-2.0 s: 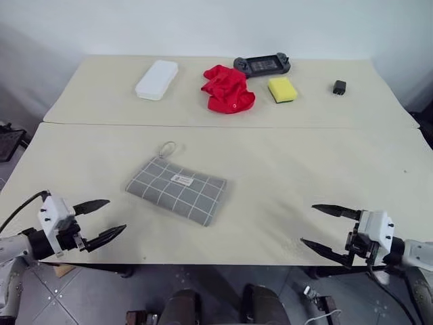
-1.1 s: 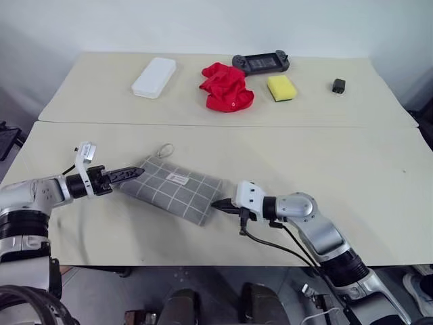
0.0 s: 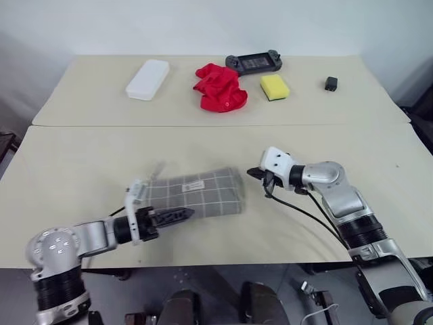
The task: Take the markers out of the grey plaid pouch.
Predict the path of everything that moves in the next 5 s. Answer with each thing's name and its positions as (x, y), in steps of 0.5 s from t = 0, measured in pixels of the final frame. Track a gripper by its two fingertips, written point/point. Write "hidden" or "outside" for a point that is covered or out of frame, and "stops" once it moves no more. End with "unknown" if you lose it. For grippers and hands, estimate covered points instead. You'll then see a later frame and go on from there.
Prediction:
grey plaid pouch: (191, 195) (181, 199) (174, 198) (174, 199) (174, 200) (180, 191) (193, 161) (234, 171) (241, 176) (237, 173) (234, 169)
left gripper: (189, 214)/(195, 211) (170, 205)/(176, 200) (147, 202)/(152, 194) (146, 188)/(150, 181) (153, 187)/(156, 183) (158, 184)/(160, 183) (170, 161)/(173, 161) (201, 171)/(209, 177) (211, 184)/(216, 193) (208, 182)/(216, 191) (206, 179)/(216, 188)
right gripper: (247, 171)/(246, 173) (208, 180)/(207, 182) (209, 193)/(209, 195) (211, 192)/(211, 194) (213, 193)/(213, 195) (230, 182)/(228, 189) (274, 142)/(268, 162) (257, 141)/(254, 148) (224, 163)/(222, 168) (215, 160)/(213, 163) (208, 155)/(207, 156)

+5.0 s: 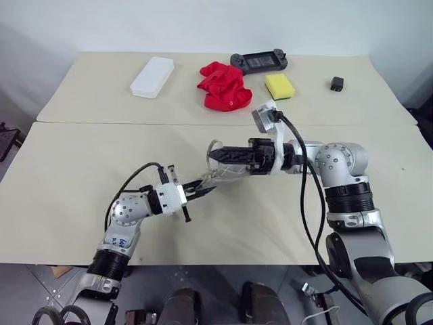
grey plaid pouch: (235, 168) (227, 171) (218, 177) (234, 175) (264, 188) (257, 194) (254, 200) (254, 205) stops
left gripper: (206, 179)/(216, 187) (199, 178)/(206, 182) (191, 178)/(194, 179) (207, 178)/(210, 179) (233, 189)/(237, 191) (228, 196)/(231, 198) (227, 201)/(230, 202) (228, 205)/(231, 207) stops
right gripper: (209, 154)/(208, 155) (252, 136)/(250, 138) (284, 127)/(283, 129) (328, 173)/(325, 179) (335, 135)/(333, 139) (270, 177)/(269, 180) (255, 192)/(258, 202) (246, 196)/(258, 213) (238, 199)/(247, 214) (235, 199)/(241, 212) (239, 198)/(243, 206)

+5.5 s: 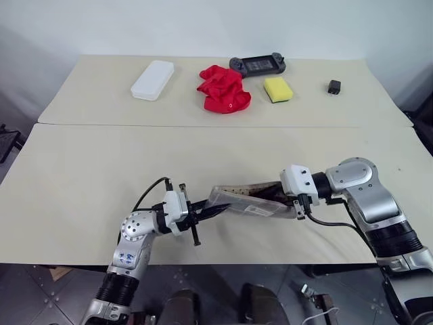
grey plaid pouch: (252, 201) (245, 198) (242, 196) (241, 196) (248, 200) (250, 202) (245, 199) (248, 199) (248, 200) (248, 200) (244, 203)
red and black marker: hidden (260, 194) (268, 168) (314, 156) (352, 183) (355, 185) (354, 184) (354, 184) hidden hidden (350, 182)
left gripper: (227, 202)/(231, 204) (220, 200)/(224, 202) (214, 201)/(219, 204) (214, 201)/(219, 204) (220, 206)/(225, 209) (222, 206)/(226, 209) (217, 202)/(221, 204) (220, 201)/(224, 204) stops
right gripper: (244, 196)/(245, 201) (238, 190)/(240, 196) (264, 165)/(262, 176) (309, 156)/(306, 162) (351, 178)/(343, 185) (365, 165)/(343, 181) (350, 137)/(326, 160) (263, 186)/(262, 191) (242, 193)/(246, 202) (231, 197)/(237, 209) (224, 199)/(229, 210)

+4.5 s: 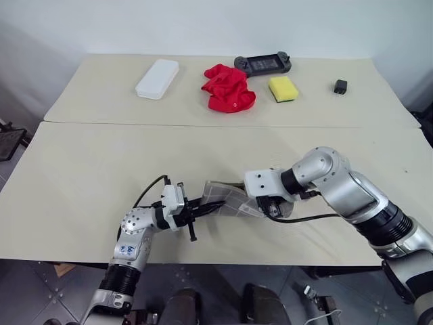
grey plaid pouch: (248, 200) (244, 203) (242, 204) (246, 200) (247, 197) (248, 195) (233, 187) (188, 172) (115, 170) (78, 186) (70, 191)
green highlighter: hidden hidden hidden hidden hidden (332, 173) (337, 189) (332, 191) (327, 199) hidden (326, 194)
left gripper: (222, 199)/(226, 202) (222, 201)/(226, 203) (220, 201)/(224, 204) (223, 199)/(227, 202) (220, 197)/(225, 200) (217, 195)/(223, 199) (203, 188)/(209, 191) (168, 177)/(171, 177) (103, 180)/(104, 178) (50, 210)/(63, 206) (16, 232)/(50, 229)
right gripper: (231, 197)/(237, 209) (224, 199)/(229, 210) (225, 202)/(227, 208) (234, 191)/(235, 196) (270, 178)/(270, 184) (308, 167)/(305, 174) (326, 174)/(320, 186) (316, 164)/(308, 189) (293, 170)/(286, 204) (286, 176)/(282, 209) (293, 171)/(288, 204)

